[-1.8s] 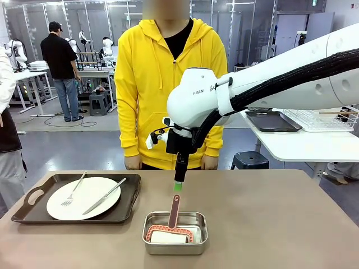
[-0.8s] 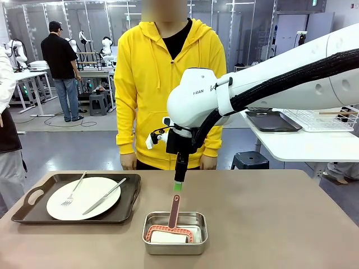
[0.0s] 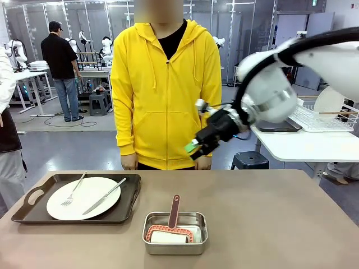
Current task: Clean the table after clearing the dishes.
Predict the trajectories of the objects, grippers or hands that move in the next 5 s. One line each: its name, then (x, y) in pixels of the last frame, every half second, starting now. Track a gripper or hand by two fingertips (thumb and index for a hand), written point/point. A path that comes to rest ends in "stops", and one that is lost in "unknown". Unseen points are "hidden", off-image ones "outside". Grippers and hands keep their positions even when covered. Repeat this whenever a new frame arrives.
dark brown tray with handles: (79, 198) (79, 198) (79, 198) (79, 198) (79, 198) (79, 198) (89, 194) (107, 187) (139, 174) (226, 138) (264, 118)
white round plate: (84, 198) (84, 198) (84, 198) (84, 198) (84, 198) (84, 198) (94, 194) (111, 186) (142, 173) (228, 135) (261, 115)
silver fork: (74, 190) (74, 190) (74, 190) (74, 190) (74, 190) (74, 190) (84, 186) (99, 180) (129, 168) (216, 137) (257, 118)
silver table knife: (104, 197) (104, 197) (104, 197) (104, 197) (104, 197) (104, 197) (112, 192) (126, 185) (152, 172) (232, 133) (260, 113)
hand on the left: (136, 168)/(133, 172) (140, 168)/(136, 172) (140, 168)/(137, 171) (140, 168)/(137, 171) (136, 168)/(133, 172) (98, 164)/(93, 169) (78, 162)/(72, 167) (84, 165)/(77, 169) (106, 163)/(99, 167) (191, 145)/(187, 147) (252, 126)/(247, 130)
hand on the right: (196, 168)/(200, 171) (200, 168)/(203, 171) (200, 168)/(204, 171) (200, 168)/(203, 171) (198, 168)/(201, 171) (173, 165)/(176, 170) (159, 163)/(162, 169) (162, 163)/(167, 168) (175, 156)/(180, 160) (225, 121)/(232, 121) (238, 109)/(242, 109)
robot's left gripper: outside outside outside outside outside outside outside outside outside outside (23, 143)/(31, 158)
robot's right gripper: (194, 159)/(190, 150) (242, 168)/(244, 152) (291, 173)/(295, 156) (350, 191)/(358, 173) outside stops

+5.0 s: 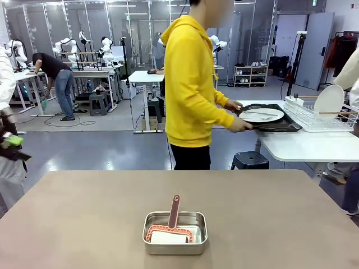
dark brown tray with handles: (264, 118) (267, 114) (271, 119) stops
white round plate: (261, 115) (265, 112) (269, 117) stops
silver fork: (257, 118) (264, 114) (267, 119) (268, 120) (269, 120) (269, 120) (269, 120) (271, 115) (277, 101) (278, 88) (276, 88)
silver table knife: (260, 113) (264, 110) (268, 116) stops
dark grey cloth: (259, 108) hidden (259, 108) (259, 108) (259, 108) (259, 108) (258, 107) (255, 101) (261, 91) (272, 96) (274, 94)
hand on the left: (252, 126)/(247, 130) (270, 122)/(265, 127) (270, 126)/(266, 130) (264, 130)/(259, 134) (243, 136)/(239, 139) (265, 118)/(261, 122) (267, 119)/(263, 123) (271, 113)/(267, 117) (279, 100)/(276, 105) (276, 90)/(274, 95) (272, 90)/(270, 96)
hand on the right: (238, 109)/(242, 109) outside outside outside (245, 108)/(251, 108) outside outside outside outside (271, 89)/(275, 91) (269, 86)/(274, 87)
robot's left gripper: (23, 143)/(31, 158) (81, 150)/(86, 159) (110, 171)/(112, 176) (110, 172)/(112, 178) (112, 173)/(114, 177) (140, 168)/(143, 166) (158, 176)/(161, 174) (169, 183)/(172, 180) (178, 191)/(180, 187) (180, 198)/(182, 195) (177, 203)/(178, 200)

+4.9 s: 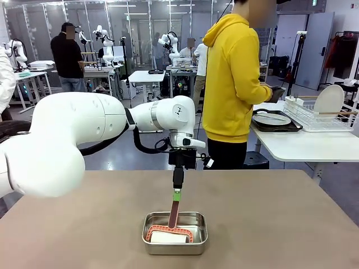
pink lint roller: (171, 225) (171, 225) (171, 225) (171, 225) (170, 226) (169, 220) (170, 209) (171, 195) (173, 181) (164, 177) (153, 175)
silver fork: (276, 89) (276, 86) (277, 83) (271, 88) (270, 87) (280, 83) (288, 84) (292, 87) (296, 91) (297, 95) (297, 99)
dark grey cloth: (274, 94) (274, 92) (272, 90) (268, 94) (268, 92) (262, 89) (258, 89) (255, 92) (253, 95) (254, 94) (257, 93)
hand on the left: (272, 91)/(270, 97) (273, 88)/(271, 94) (273, 85)/(271, 90) (268, 89)/(267, 94) (266, 91)/(264, 97) (276, 87)/(275, 91) (286, 85)/(287, 88) (295, 85)/(296, 88) (303, 86)/(306, 88) (294, 94)/(295, 97) (281, 105)/(278, 108)
robot's left gripper: (177, 202)/(178, 199) (177, 207)/(178, 205) (175, 209)/(176, 208) (175, 211)/(176, 210) (175, 210)/(175, 210) (172, 207)/(172, 207) (171, 179)/(169, 179) (169, 157)/(165, 157) (172, 159)/(168, 159) (167, 154)/(163, 155) (143, 154)/(139, 156)

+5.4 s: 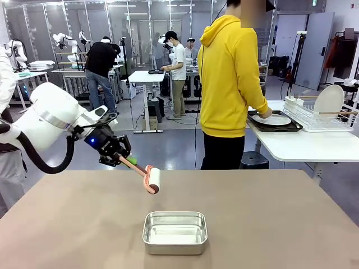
pink lint roller: (144, 174) (138, 182) (132, 190) (126, 197) (107, 198) (89, 199) (70, 200) (52, 201) (31, 202) (12, 193) (18, 177)
silver table knife: (270, 116) (271, 107) (271, 98) (271, 89) (271, 89) (271, 89) (273, 87) (279, 83) (291, 86) (299, 99) (298, 99)
dark grey cloth: (259, 91) (263, 92) (267, 93) (271, 94) (271, 93) (270, 93) (266, 93) (258, 93) (255, 96) stops
hand on the left: (270, 114)/(265, 118) (269, 106)/(265, 110) (268, 98)/(265, 102) (268, 90)/(265, 95) (266, 90)/(264, 95) (265, 90)/(263, 95) (267, 88)/(265, 93) (277, 85)/(276, 89) (297, 80)/(295, 85) (306, 95)/(303, 99) (299, 101)/(296, 106)
robot's left gripper: (135, 163)/(131, 166) (127, 173)/(123, 176) (120, 183)/(117, 187) (114, 186)/(110, 190) (99, 187)/(96, 191) (76, 190)/(73, 193) (56, 191)/(54, 195) (38, 191)/(35, 194) (15, 190)/(11, 193) outside (12, 153)/(6, 155)

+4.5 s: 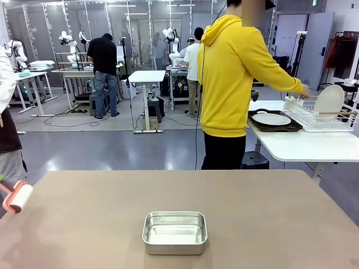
pink lint roller: (12, 193) (18, 177) (21, 173) (23, 170) (23, 170) (23, 170) (23, 170) (23, 170) (23, 170) (34, 159) (68, 139)
white round plate: (271, 119) (271, 118) (271, 118) (270, 113) (268, 106) (268, 101) (271, 99) (275, 98) (269, 99) (274, 91) (292, 73)
dark grey cloth: (252, 96) (255, 95) (259, 95) (264, 91) (270, 95) (271, 98) (267, 95) (265, 94) (274, 86) (259, 87) (260, 99)
hand on the left: (306, 95)/(303, 99) (299, 101)/(296, 106) (286, 111)/(284, 117) (278, 113)/(275, 118) (273, 105)/(269, 110) (270, 99)/(267, 104) (273, 95)/(270, 101) (276, 92)/(274, 99) (270, 90)/(269, 97) (276, 84)/(276, 90) (294, 73)/(293, 80)
robot's left gripper: outside (12, 153)/(6, 155) (14, 153)/(8, 155) (13, 153)/(8, 155) (13, 153)/(8, 155) (13, 153)/(8, 155) (13, 153)/(8, 155) (13, 153)/(8, 155) (13, 153)/(8, 155) (21, 143)/(16, 143) (64, 123)/(62, 121)

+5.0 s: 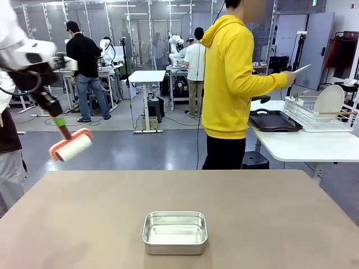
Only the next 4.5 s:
pink lint roller: (68, 139) (110, 150) (122, 169) (123, 171) (139, 188) (156, 201) (166, 206) (167, 209) (169, 214) (169, 217)
white round plate: (292, 73) (320, 74) (319, 94) (317, 103) stops
dark grey cloth: (260, 99) (255, 99) (252, 99) (250, 101) (251, 100) (256, 91) (257, 103) (257, 107) stops
hand on the left: (294, 73)/(293, 80) (322, 68)/(320, 75) (328, 76)/(326, 84) (330, 88)/(328, 95) (329, 96)/(335, 94) (295, 115)/(294, 119) (243, 134)/(238, 138) stops
hand on the right: outside outside outside outside outside (251, 88)/(256, 88) (254, 104)/(261, 102) (254, 108)/(262, 106) (248, 103)/(254, 98) outside
robot's left gripper: (64, 123)/(62, 121) (111, 135)/(111, 131) (121, 152)/(122, 148) (120, 153)/(122, 149) (138, 171)/(140, 167) (156, 184)/(157, 180) (169, 189)/(170, 185) (167, 192)/(168, 188) (171, 197)/(171, 194) (170, 202)/(171, 198)

